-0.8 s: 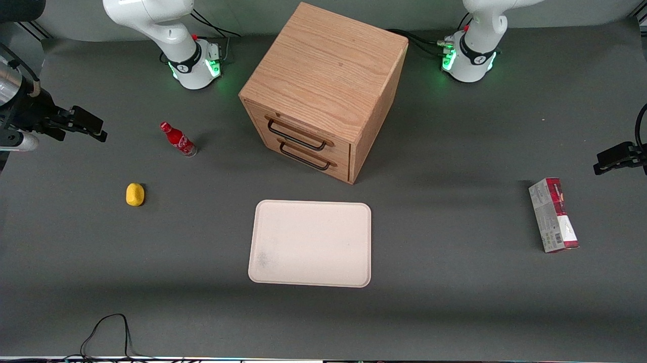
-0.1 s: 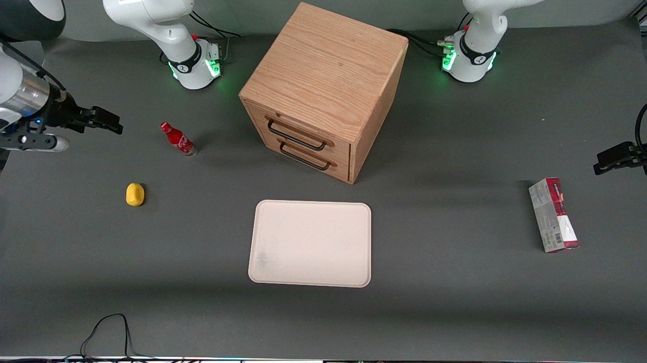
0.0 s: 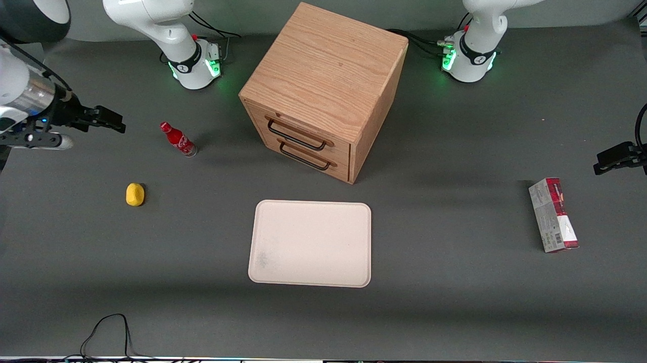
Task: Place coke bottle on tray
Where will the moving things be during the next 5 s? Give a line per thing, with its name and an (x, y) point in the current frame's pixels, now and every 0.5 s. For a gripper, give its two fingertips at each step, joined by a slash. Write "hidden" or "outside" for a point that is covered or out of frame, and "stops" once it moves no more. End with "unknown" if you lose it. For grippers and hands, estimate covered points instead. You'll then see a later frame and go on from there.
red coke bottle: (179, 140) (179, 140) (179, 140) (179, 140) (179, 140) (178, 140) (168, 145) (144, 158) (128, 169) (134, 181) (181, 210)
gripper: (90, 129)/(123, 130) (137, 132)/(164, 132) (153, 134)/(179, 133) (155, 135)/(181, 134) (159, 135)/(182, 134) (167, 135)/(177, 134) (157, 136)/(168, 136) (125, 149)/(137, 150) (100, 162)/(116, 162) (106, 171)/(122, 170) (174, 207)/(189, 207)

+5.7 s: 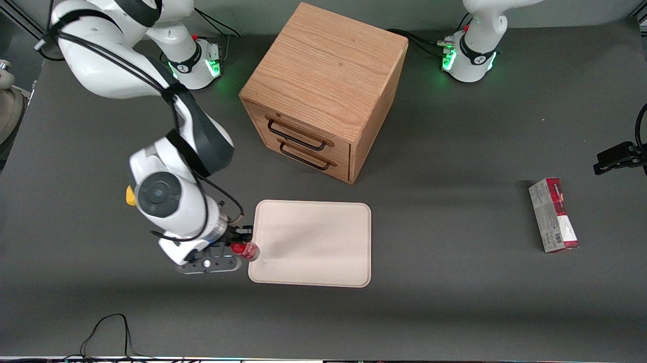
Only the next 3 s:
red coke bottle: (244, 249) (255, 255) stops
gripper: (230, 243)/(244, 242) (246, 250)/(259, 249) (238, 255)/(267, 255) (215, 247)/(247, 246) (141, 206)/(177, 205) (105, 145)/(141, 145) (101, 143)/(137, 143)

